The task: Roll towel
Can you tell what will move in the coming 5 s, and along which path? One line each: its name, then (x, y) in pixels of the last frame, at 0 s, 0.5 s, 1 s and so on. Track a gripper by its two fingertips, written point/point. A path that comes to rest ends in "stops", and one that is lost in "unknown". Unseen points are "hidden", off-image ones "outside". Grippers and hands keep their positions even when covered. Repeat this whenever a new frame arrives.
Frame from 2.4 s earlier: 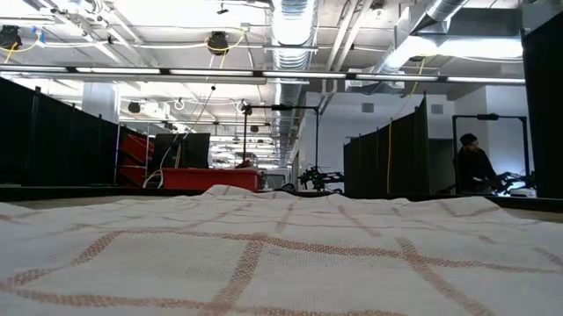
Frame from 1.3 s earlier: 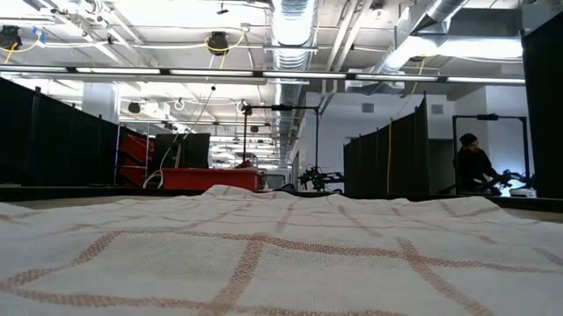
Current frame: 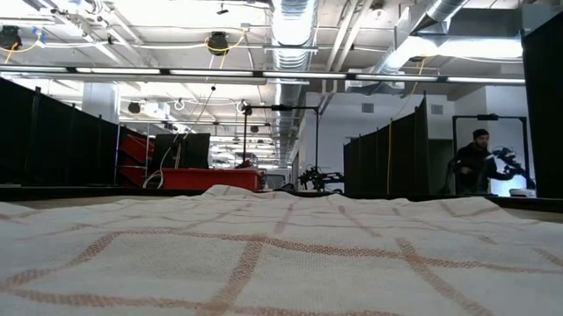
white towel with red checks: (286, 226) (286, 226) (286, 226) (286, 227) (286, 229) (286, 230) (286, 230) (286, 214) (286, 187) (286, 166) (288, 156)

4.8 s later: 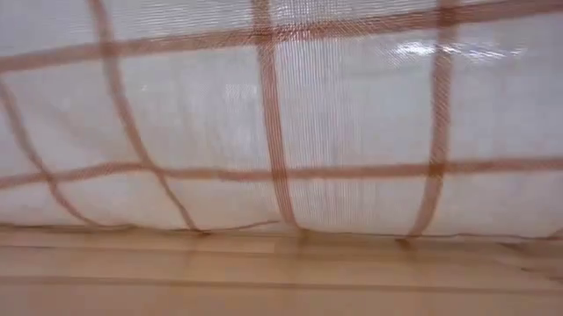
white towel with red checks: (286, 158) (290, 154) (310, 161) (319, 177) (323, 184) (325, 190) (327, 196) (327, 203) (327, 205) (319, 207) (306, 210)
robot's left gripper: outside outside (181, 62)/(181, 62) (221, 92)/(221, 92) (245, 132)/(245, 132) (249, 143)/(249, 143) (255, 136)/(255, 136) (240, 144)/(242, 145) (217, 156)/(213, 152) (165, 201)/(161, 198) (114, 201)/(111, 198)
robot's right gripper: outside (541, 27)/(540, 27) (457, 39)/(457, 39) (426, 105)/(426, 105) (423, 157)/(423, 157) (427, 177)/(427, 177) (417, 173)/(422, 175) (409, 164)/(422, 169) (405, 157)/(411, 166) (453, 213)/(453, 218) (505, 221)/(494, 225)

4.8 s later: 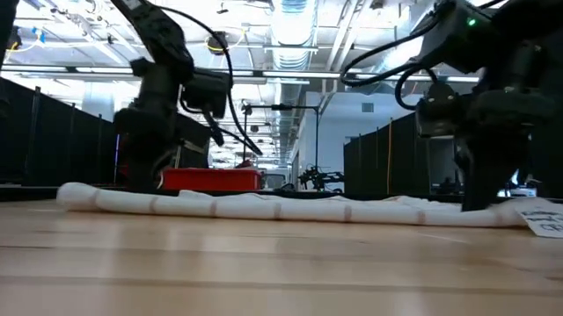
white towel with red checks: (312, 209) (298, 213) (295, 213) (295, 213) (295, 213) (295, 213) (295, 214) (292, 202) (290, 176) (289, 168) (287, 193)
robot's left gripper: (142, 195)/(139, 191) (121, 169)/(116, 165) (173, 49)/(158, 48) (117, 133)/(97, 136) (75, 154)/(41, 157) (67, 207)/(35, 221) (74, 209)/(73, 209) outside outside (15, 99)/(15, 99) (37, 173)/(37, 173)
robot's right gripper: (478, 218)/(473, 222) (532, 197)/(510, 203) (546, 75)/(513, 91) (541, 189)/(504, 185) outside/(533, 220) outside/(550, 248) outside outside outside outside outside

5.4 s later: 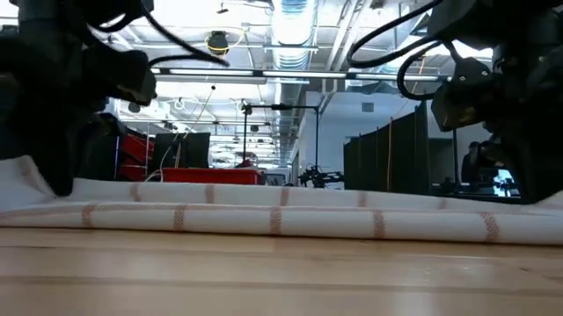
white towel with red checks: (286, 212) (286, 214) (286, 214) (286, 214) (286, 215) (284, 216) (282, 209) (285, 186) (291, 189) (299, 203) (308, 210)
robot's left gripper: (68, 179)/(65, 179) (112, 108)/(101, 104) (49, 98)/(27, 93) (41, 151)/(22, 154) (39, 198)/(20, 205) (48, 199)/(35, 204) outside (31, 92)/(31, 92) (125, 121)/(125, 121) (143, 169)/(143, 169) (144, 175)/(142, 175)
robot's right gripper: (545, 212)/(541, 214) outside/(561, 127) outside outside/(561, 202) outside/(532, 213) outside outside outside (547, 160)/(547, 160) (509, 210)/(509, 210) (531, 209)/(527, 211)

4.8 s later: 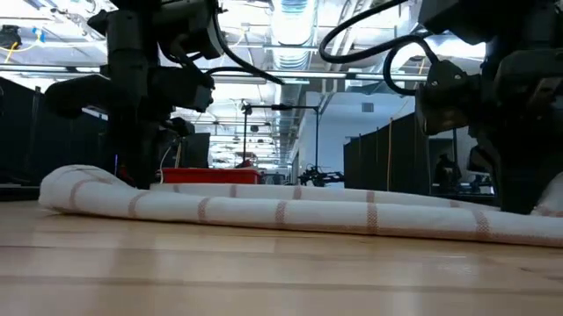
white towel with red checks: (304, 209) (315, 211) (315, 211) (313, 211) (312, 211) (316, 212) stops
robot's left gripper: (146, 178)/(146, 178) (162, 150)/(158, 150) (136, 165)/(132, 164) (134, 168)/(130, 167) (134, 172)/(130, 171) (117, 180)/(114, 179) (126, 149)/(122, 146) (148, 43)/(146, 42) (132, 115)/(108, 109) (108, 189)/(77, 198) (139, 190)/(115, 201)
robot's right gripper: (519, 227)/(519, 227) (521, 144)/(516, 151) outside/(557, 202) outside outside outside outside/(547, 190) outside outside outside/(559, 183) outside

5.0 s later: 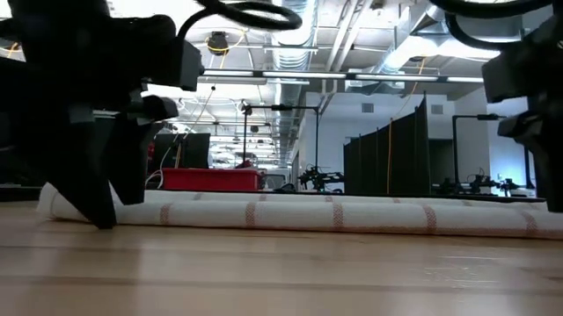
white towel with red checks: (317, 212) (317, 212) (309, 201) (318, 189) (341, 182) (365, 175) (366, 175) (363, 176) (359, 177) (313, 176) (320, 163)
robot's left gripper: (139, 190)/(115, 201) (136, 202)/(123, 210) (66, 208)/(65, 208) (84, 111)/(84, 111) (160, 123)/(160, 123) (202, 130)/(202, 130) (250, 131)/(250, 131) (251, 130)/(251, 130) (208, 131)/(208, 131) (122, 154)/(122, 154) (158, 79)/(158, 79)
robot's right gripper: outside outside outside outside outside outside outside (542, 146)/(542, 148) (538, 164)/(538, 165) (553, 172)/(551, 174) outside

